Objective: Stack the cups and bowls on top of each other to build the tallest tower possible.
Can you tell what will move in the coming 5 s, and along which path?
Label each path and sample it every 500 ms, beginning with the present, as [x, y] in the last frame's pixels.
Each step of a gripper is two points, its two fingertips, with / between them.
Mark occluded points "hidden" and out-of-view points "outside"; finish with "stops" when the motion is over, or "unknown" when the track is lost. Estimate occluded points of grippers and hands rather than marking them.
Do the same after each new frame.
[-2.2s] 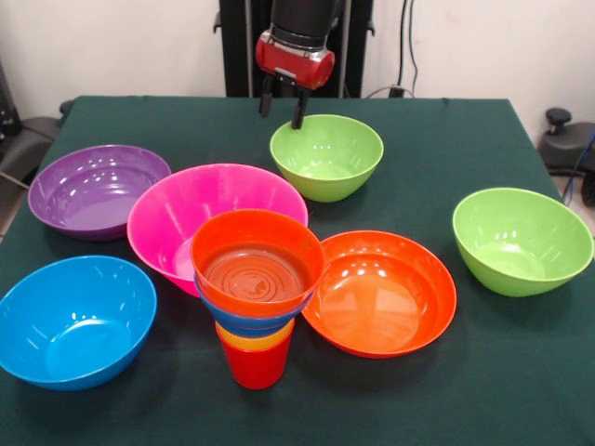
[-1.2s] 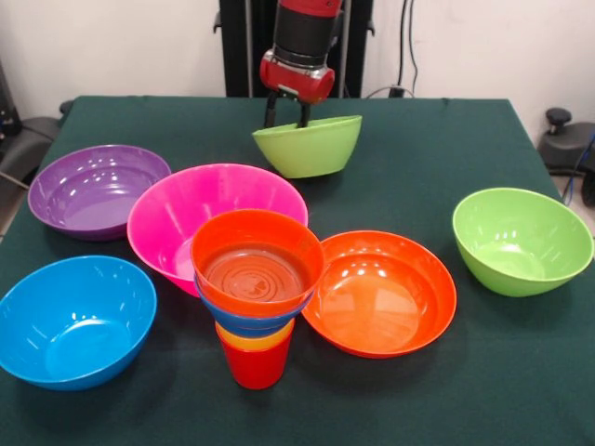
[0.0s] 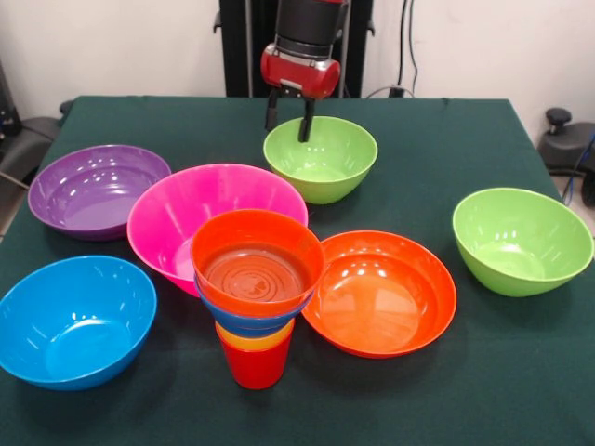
green bowl: [321, 159] [310, 150] [326, 147] [326, 152] [331, 157] [332, 152] [332, 144] [326, 134] [319, 128] [316, 129] [326, 125]
gripper: [301, 142]/[277, 134] [306, 145]/[284, 137] [299, 144]/[289, 140] [297, 143]/[289, 140] [290, 139]/[290, 139] [291, 132]/[291, 132] [287, 128]/[287, 128] [278, 117]/[278, 117] [269, 109]/[269, 109] [262, 112]/[262, 112] [268, 110]/[268, 110]

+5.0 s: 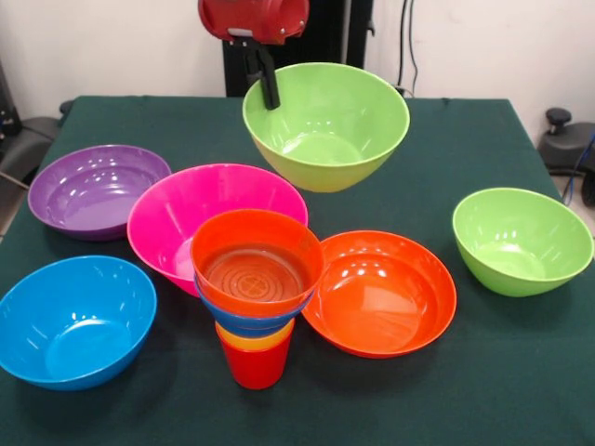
green bowl: [326, 125] [323, 122] [322, 131] [330, 162] [324, 178] [298, 191] [276, 202] [266, 204] [265, 211] [264, 217] [264, 217]
gripper: [268, 110]/[268, 110] [265, 105]/[265, 105] [254, 109]/[254, 109] [256, 140]/[256, 140] [250, 154]/[250, 154] [227, 166]/[227, 166] [213, 177]/[213, 177] [203, 180]/[203, 180] [206, 186]/[206, 186] [205, 193]/[205, 193] [205, 194]/[205, 194]

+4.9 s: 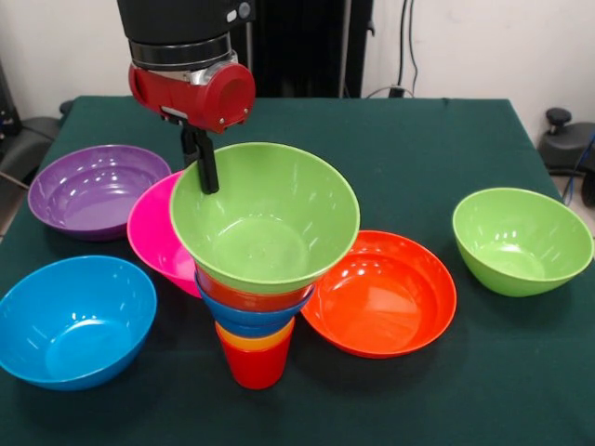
green bowl: [264, 217] [262, 219] [257, 224] [255, 231] [261, 232] [263, 233] [263, 233] [263, 232] [275, 200] [271, 190] [270, 192]
stack of cups and small bowls: [257, 290] [255, 291] [252, 294] [251, 299] [255, 300] [256, 300] [256, 300] [257, 298] [265, 277] [264, 270] [263, 272]
gripper: [205, 194]/[205, 194] [203, 195]/[203, 195] [188, 203]/[188, 203] [191, 205]/[191, 205] [199, 206]/[199, 206] [200, 206]/[200, 206] [201, 206]/[201, 206] [201, 206]/[201, 206] [219, 217]/[188, 204] [223, 224]/[193, 211] [221, 228]/[191, 214]

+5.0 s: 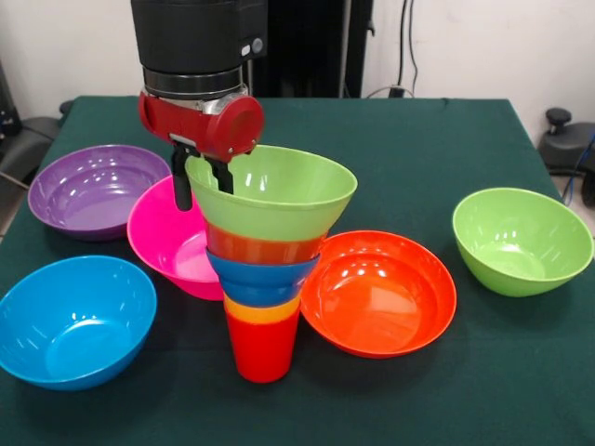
green bowl: [270, 192] [263, 207] [266, 225] [262, 223] [263, 222] [262, 225] [257, 231] [258, 230] [269, 227] [275, 228] [275, 229]
stack of cups and small bowls: [263, 272] [258, 285] [260, 296] [258, 295] [258, 295] [258, 295] [255, 298] [256, 297] [261, 295] stops
gripper: [221, 228]/[191, 214] [211, 244]/[180, 229] [201, 260]/[169, 245] [202, 261]/[170, 246] [202, 258]/[170, 242] [203, 249]/[171, 233] [196, 246]/[163, 229] [195, 243]/[163, 226] [211, 238]/[178, 221] [220, 237]/[187, 220] [219, 235]/[186, 218]

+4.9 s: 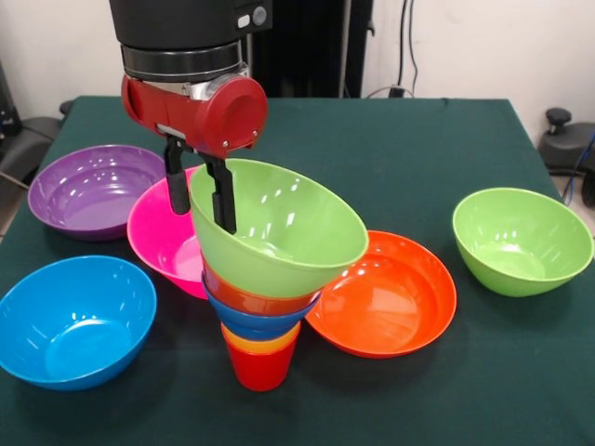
gripper: [219, 235]/[186, 218] [208, 232]/[176, 215] [207, 230]/[176, 213] [208, 228]/[177, 211] [208, 226]/[177, 209] [207, 216]/[176, 200] [200, 190]/[168, 175] [209, 169]/[176, 156] [277, 127]/[236, 115] [401, 75]/[347, 67] [470, 58]/[416, 49]

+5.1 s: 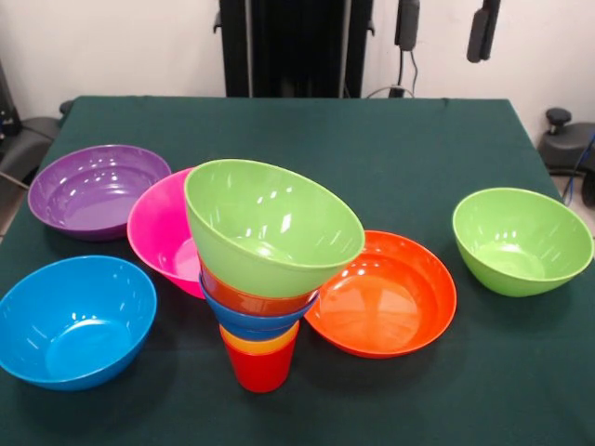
gripper: [470, 59]/[416, 50] [456, 85]/[409, 74] [443, 106]/[400, 94] [431, 131]/[391, 118] [415, 154]/[378, 141] [399, 176]/[366, 162] [395, 198]/[364, 183] [395, 211]/[365, 196] [390, 219]/[361, 204] [389, 228]/[360, 213] [388, 234]/[360, 218]

